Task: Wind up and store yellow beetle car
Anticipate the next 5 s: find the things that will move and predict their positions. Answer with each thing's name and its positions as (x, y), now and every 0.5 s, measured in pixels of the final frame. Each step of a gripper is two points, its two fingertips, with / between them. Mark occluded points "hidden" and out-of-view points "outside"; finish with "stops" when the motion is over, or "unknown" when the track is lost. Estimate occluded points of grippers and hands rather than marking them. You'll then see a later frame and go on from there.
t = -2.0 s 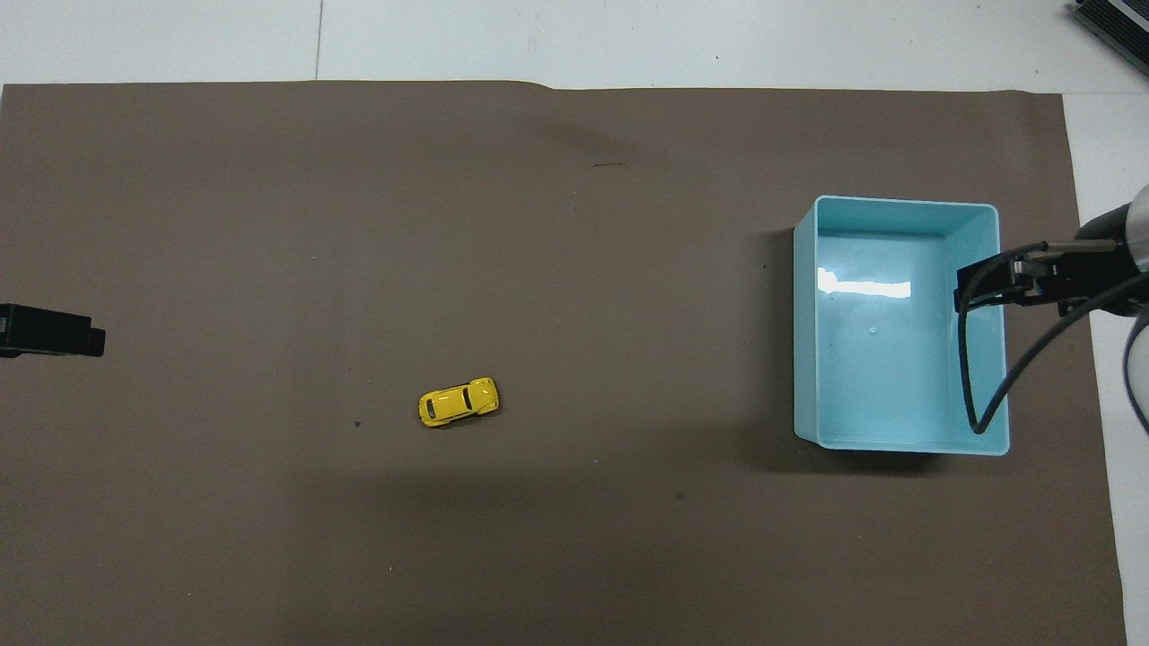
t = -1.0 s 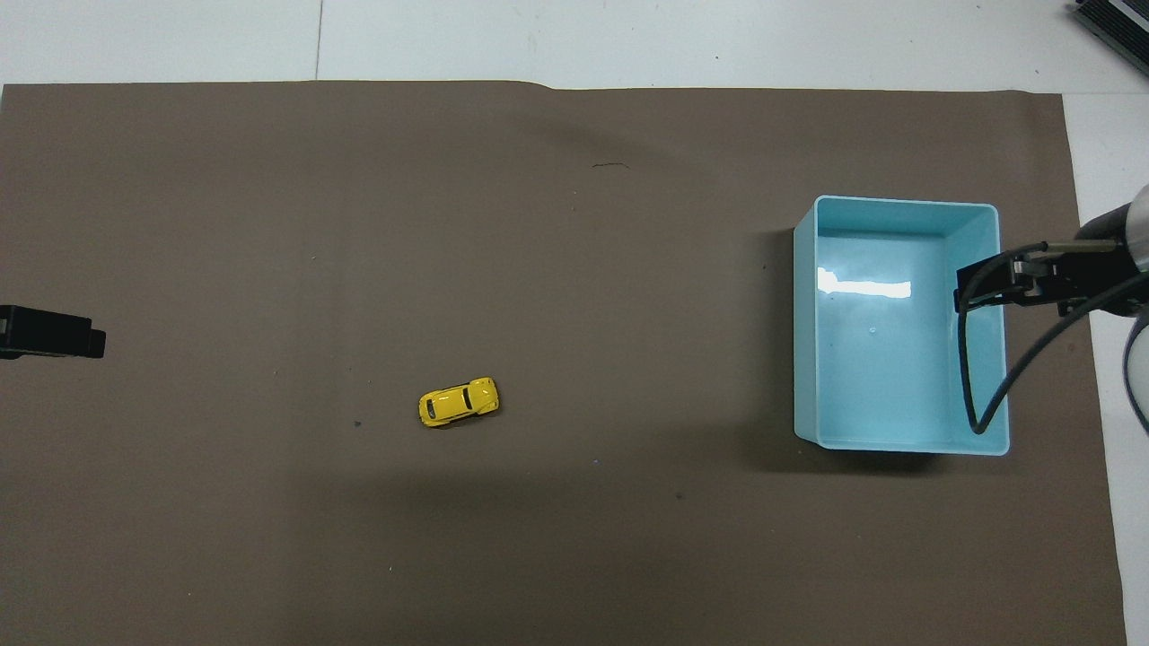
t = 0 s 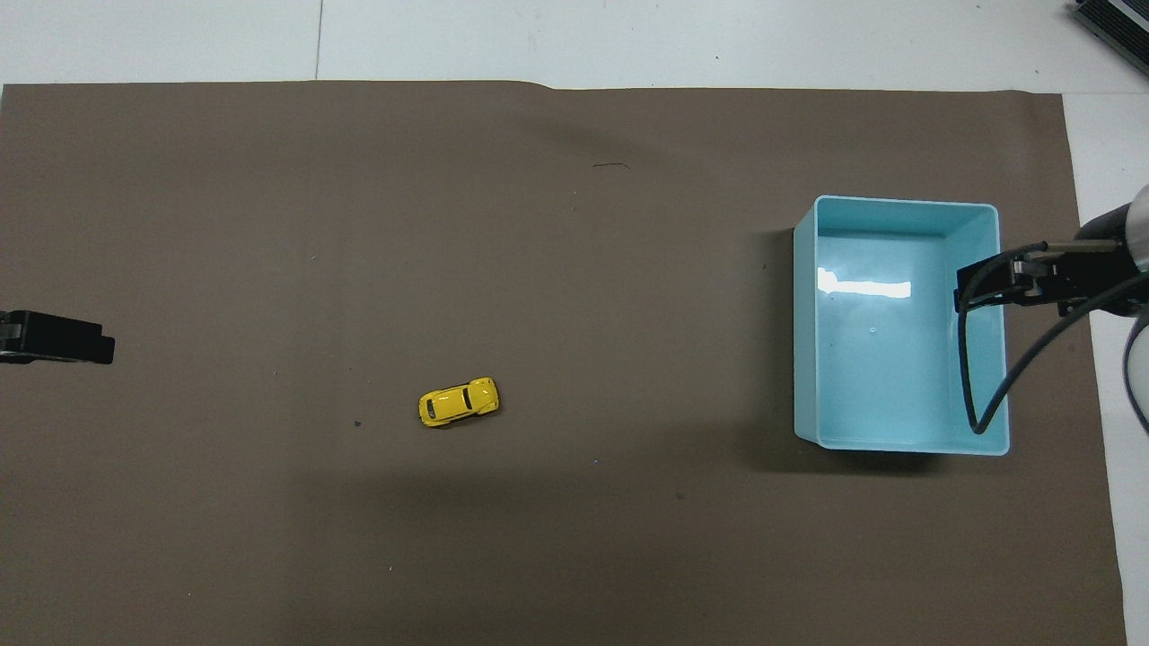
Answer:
robot's left gripper: (100, 350)/outside (106, 352)/outside (117, 344)/(11, 374) (110, 325)/(18, 391) (82, 292)/(27, 389) (144, 298)/(120, 395) (215, 301)/(211, 391) (270, 303)/(287, 384) (357, 313)/(381, 385) (426, 354)/(448, 419) (435, 364)/(461, 424)

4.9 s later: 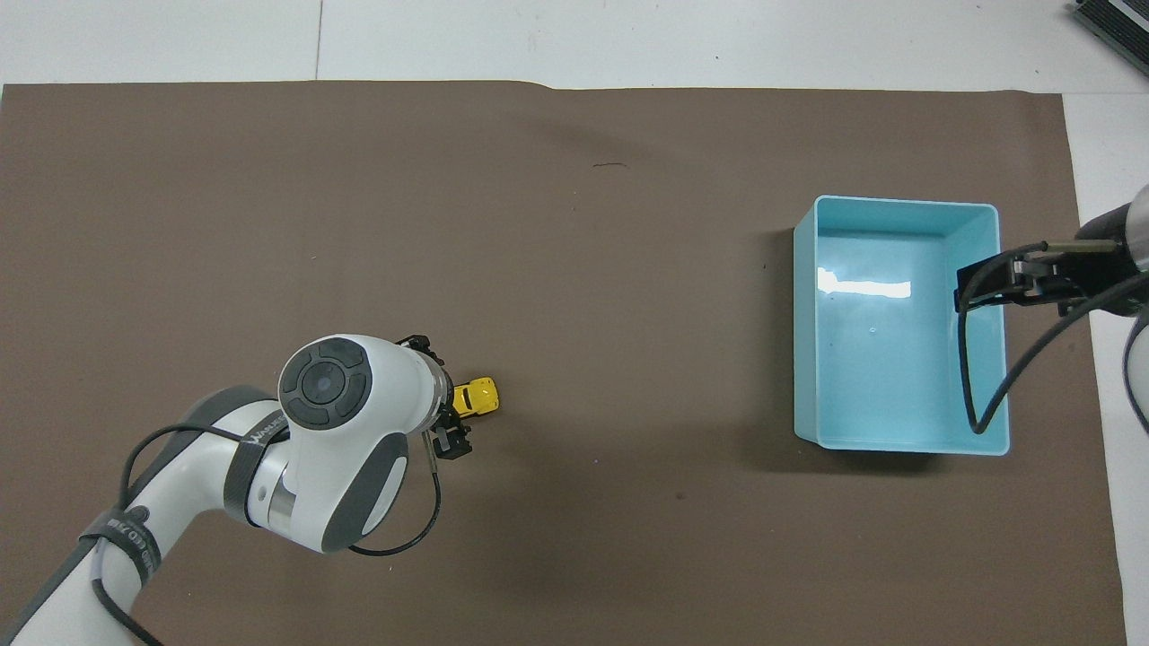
yellow beetle toy car: (460, 402) (460, 402) (460, 402) (463, 402) (446, 407) (396, 414) (371, 418) (371, 418) (478, 389) (714, 318) (741, 306)
robot's left gripper: (437, 365)/(462, 426) (434, 369)/(461, 427) (442, 377)/(466, 433) (450, 390)/(461, 415) (433, 394)/(443, 419) (378, 402)/(388, 427) (351, 405)/(361, 430) (337, 398)/(352, 438) (323, 363)/(344, 424) (320, 331)/(341, 393) (309, 293)/(324, 361)

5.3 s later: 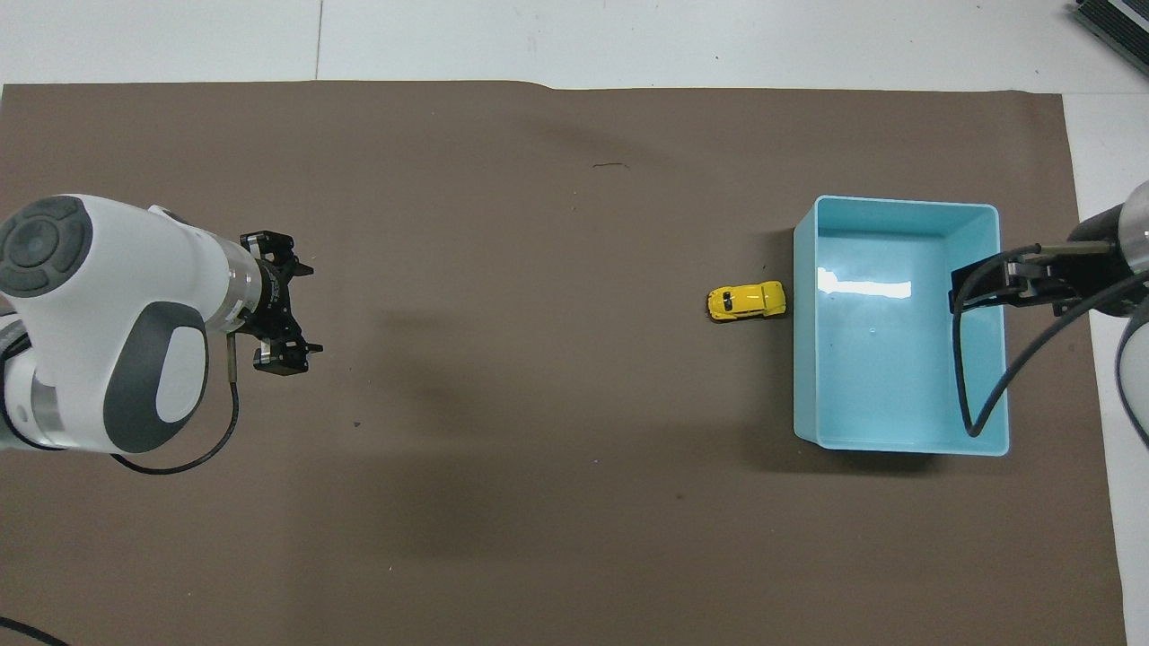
robot's left gripper: (303, 273)/(313, 344) (290, 248)/(285, 324) (274, 242)/(242, 315) (257, 247)/(201, 305) (235, 267)/(158, 296) (217, 290)/(130, 295) (178, 283)/(81, 287) (145, 290)/(40, 294) (117, 294)/(4, 298) stops
robot's right gripper: (1054, 305)/(957, 303) (1033, 299)/(939, 289) (975, 308)/(893, 266) (931, 329)/(867, 267) (867, 333)/(826, 262) (825, 326)/(799, 256) (782, 323)/(769, 257) (756, 324)/(745, 261) (758, 330)/(744, 270) (755, 333)/(741, 273) (751, 323)/(744, 294)

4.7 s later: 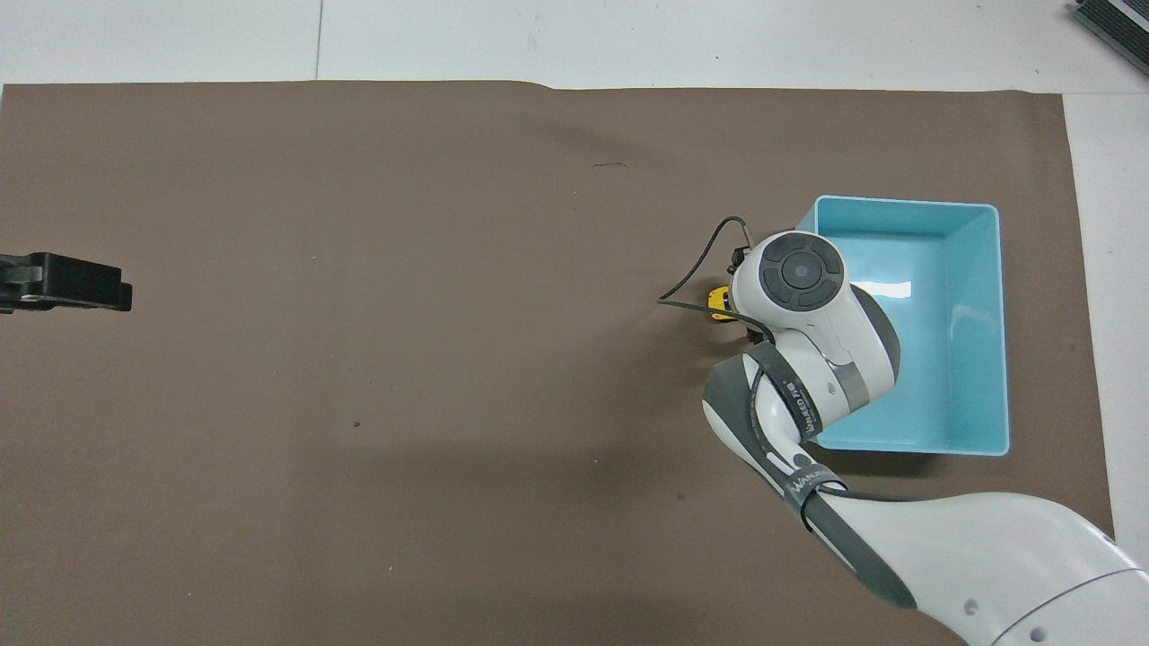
yellow beetle toy car: (747, 301) (748, 307) (744, 304) (757, 306) (797, 310) (863, 310) (926, 307) (946, 307) (918, 322) (894, 340) (887, 349)
robot's right gripper: (754, 332)/(742, 283) (747, 323)/(739, 295) (740, 320)/(731, 290) (760, 325)/(749, 293) (805, 327)/(782, 299) (872, 324)/(837, 304) (939, 313)/(901, 303) (964, 312)/(927, 308) (933, 328)/(899, 324) (910, 344)/(877, 343) (903, 353)/(872, 351)

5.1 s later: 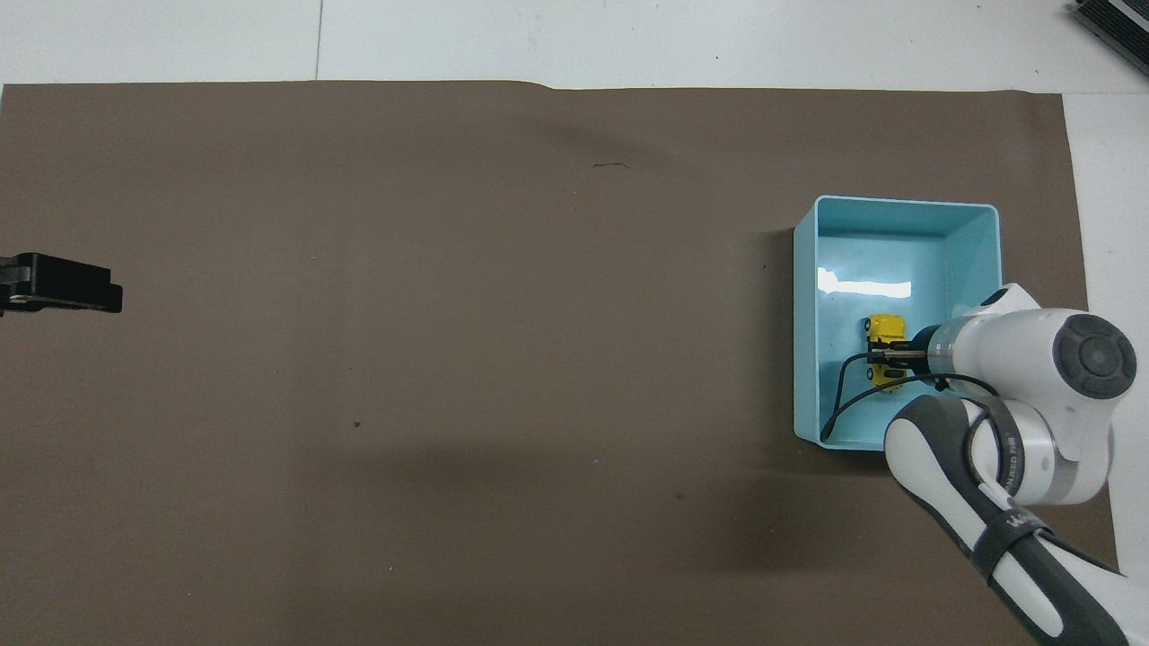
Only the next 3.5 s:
robot's right gripper: (900, 356)/(870, 354) (900, 354)/(862, 352) (945, 320)/(876, 318) (993, 297)/(915, 285) (1030, 297)/(943, 282) (1082, 305)/(984, 290) stops

